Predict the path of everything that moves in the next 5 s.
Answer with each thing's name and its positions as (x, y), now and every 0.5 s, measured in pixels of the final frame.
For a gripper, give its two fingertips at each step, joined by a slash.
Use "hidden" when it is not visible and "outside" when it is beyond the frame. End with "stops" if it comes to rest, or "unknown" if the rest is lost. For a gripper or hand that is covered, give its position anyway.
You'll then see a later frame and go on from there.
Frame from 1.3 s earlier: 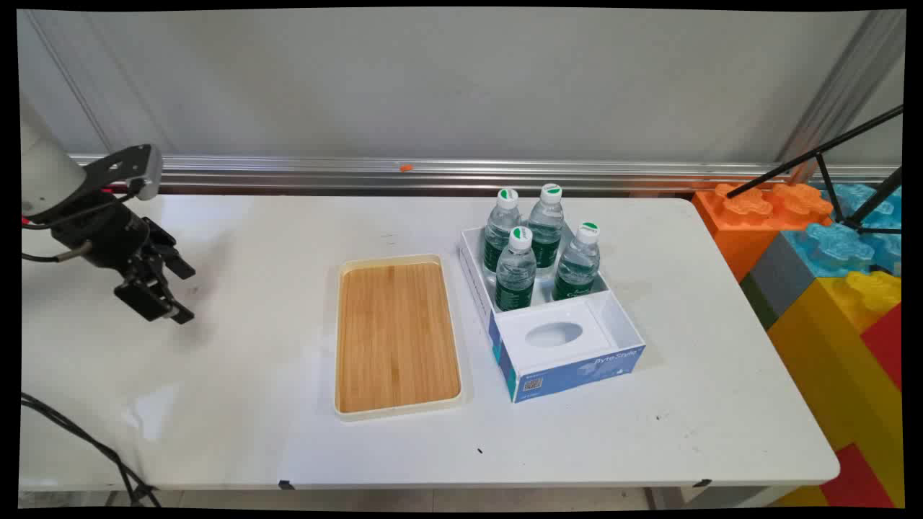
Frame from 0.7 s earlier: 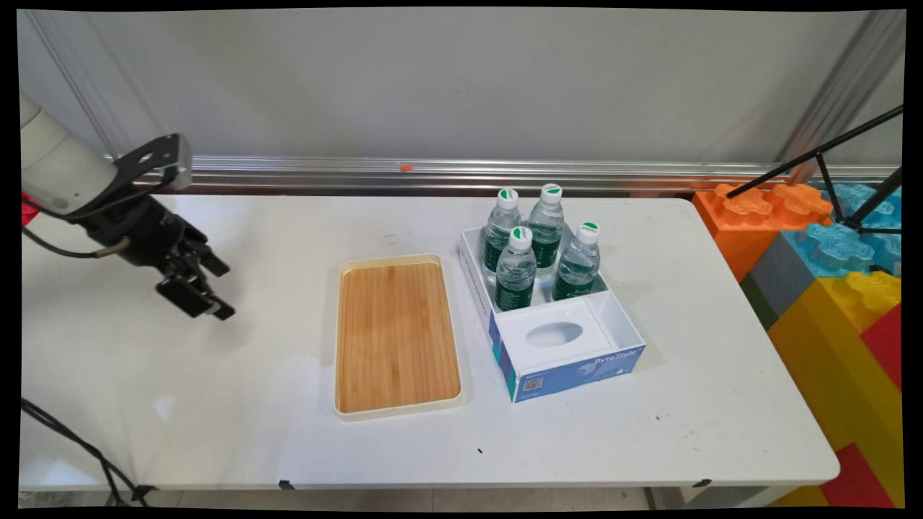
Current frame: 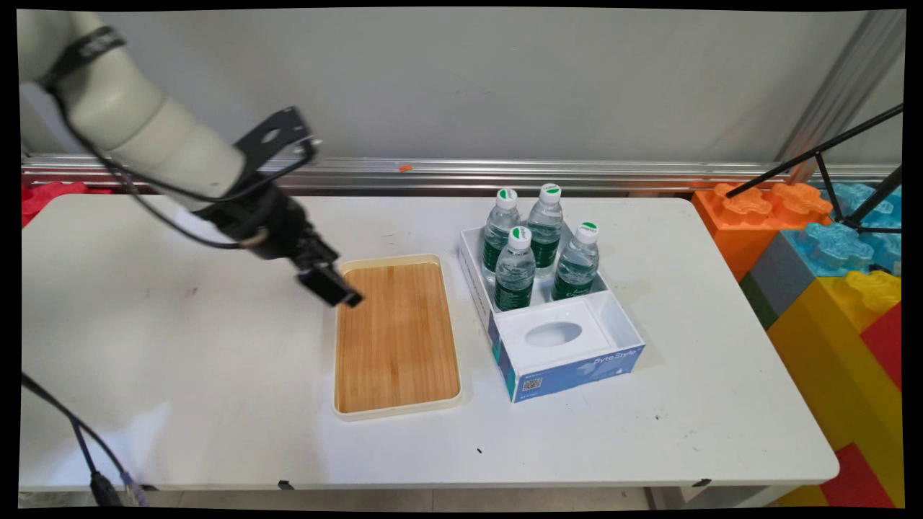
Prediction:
water bottle with green label: (515, 277) (515, 277) (515, 277) (515, 277) (515, 277) (516, 278) (516, 277) (515, 275) (517, 267) (520, 251) (511, 231)
black robot gripper: (356, 301)/(336, 259) (431, 284)/(406, 248) (477, 287)/(457, 255) (502, 286)/(486, 255) (515, 285)/(502, 257) (522, 285)/(510, 259) (525, 285)/(515, 262) (523, 282)/(515, 261) (526, 271)/(517, 252) (529, 254)/(520, 238) (522, 233)/(513, 218)

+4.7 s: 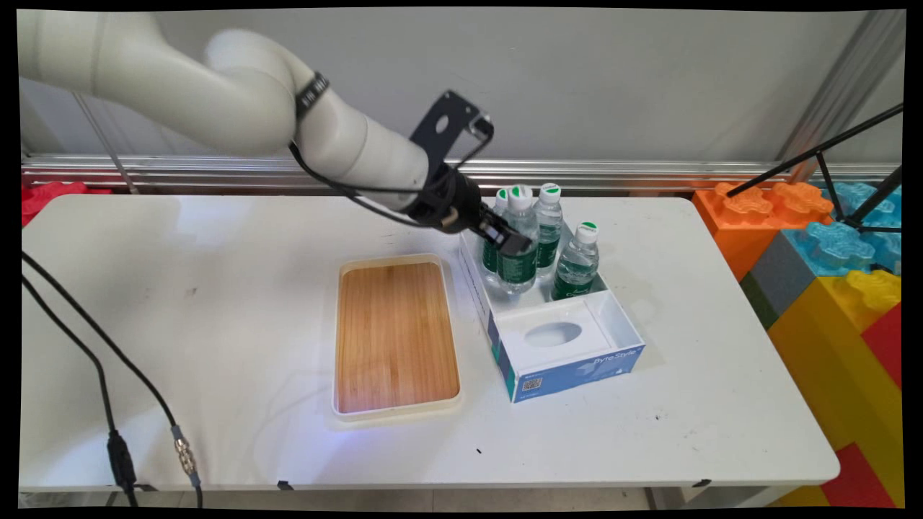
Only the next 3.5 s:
water bottle with green label: (516, 242) (507, 222) (460, 225) (414, 252) (417, 290) (431, 323) (431, 342) (428, 350)
black robot gripper: (526, 245)/(518, 229) (518, 222)/(509, 208) (466, 231)/(461, 211) (415, 255)/(417, 232) (415, 292)/(419, 267) (428, 327)/(433, 300) (426, 349)/(433, 320) (423, 359)/(431, 330)

